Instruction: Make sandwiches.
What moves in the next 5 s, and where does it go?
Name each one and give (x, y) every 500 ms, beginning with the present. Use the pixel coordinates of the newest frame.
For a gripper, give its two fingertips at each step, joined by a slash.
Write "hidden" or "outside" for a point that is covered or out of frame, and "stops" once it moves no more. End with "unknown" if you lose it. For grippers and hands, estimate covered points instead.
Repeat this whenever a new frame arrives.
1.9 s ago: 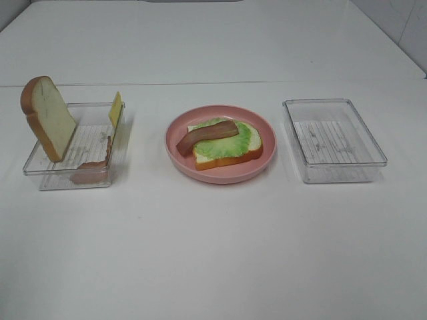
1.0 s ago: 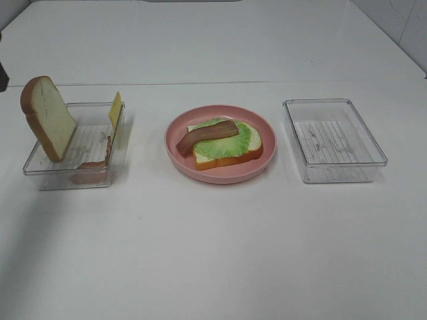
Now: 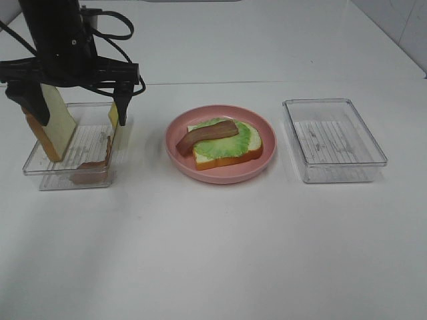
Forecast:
bacon strip: (94, 169) (94, 169) (94, 169) (94, 169) (94, 169) (103, 156) (111, 143) (138, 118) (199, 83) (234, 100) (246, 116)
black gripper: (45, 125)/(123, 126) (63, 130)/(136, 129) (70, 152)/(139, 152) (80, 156)/(137, 156) (90, 161)/(134, 161) (101, 146)/(129, 147) (112, 132)/(124, 133) (146, 100)/(151, 99) (202, 62)/(207, 58) (239, 77)/(243, 73) (249, 97)/(253, 92)

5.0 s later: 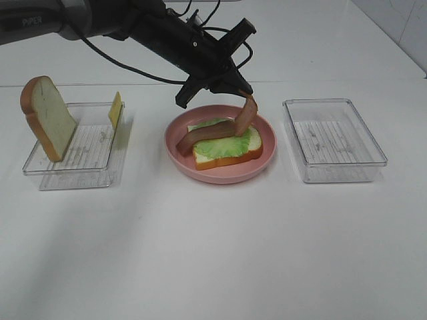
bacon strip: (246, 116) (248, 120) (241, 129) (234, 133) (227, 135) (220, 137) stops
black gripper: (249, 97)/(253, 92) (252, 106)/(256, 101) (234, 124)/(239, 121) (216, 134)/(230, 129) (197, 138)/(226, 129) (178, 142)/(223, 129) (148, 120)/(201, 109) (112, 85)/(169, 78) (78, 58)/(140, 55) (66, 92)/(125, 90) (78, 116)/(133, 112)

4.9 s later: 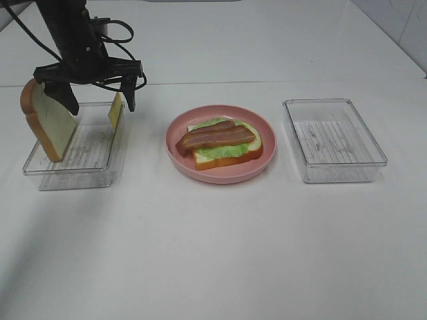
yellow cheese slice: (115, 110) (115, 110) (114, 113) (115, 112) (148, 102) (213, 91) (247, 113) (250, 130) (230, 140) (222, 139) (221, 139)
black gripper: (76, 115)/(132, 111) (90, 122)/(140, 116) (107, 118)/(126, 117) (114, 109)/(120, 110) (147, 92)/(152, 93) (211, 78)/(216, 78) (244, 100)/(250, 99) (240, 125)/(246, 124) (213, 136)/(220, 135) (198, 135)/(223, 131) (183, 96)/(233, 88)

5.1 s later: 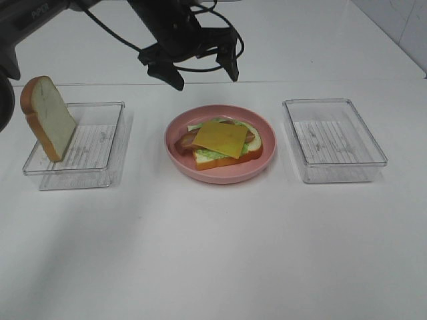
white bread slice: (48, 119) (48, 119) (48, 119) (48, 119) (48, 119) (48, 119) (57, 110) (97, 97) (163, 88) (225, 82) (225, 105)
black gripper: (181, 90)/(235, 81) (142, 19)/(204, 10) (74, 43)/(126, 36) (5, 73)/(45, 68) (2, 101)/(59, 93) (17, 116)/(66, 110) (39, 107)/(66, 105) (80, 93)/(99, 92) (144, 87)/(163, 83) (204, 83)/(223, 76) (204, 105)/(223, 98)

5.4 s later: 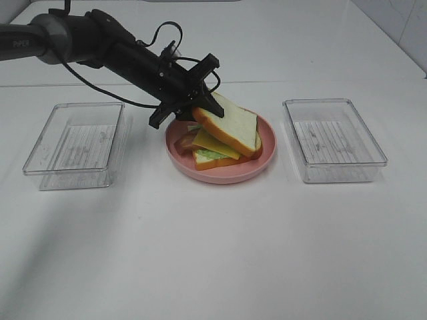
black gripper: (205, 122)/(223, 116) (187, 122)/(223, 99) (161, 85)/(206, 73) (113, 61)/(170, 63) (37, 69)/(108, 83) outside outside outside outside outside outside

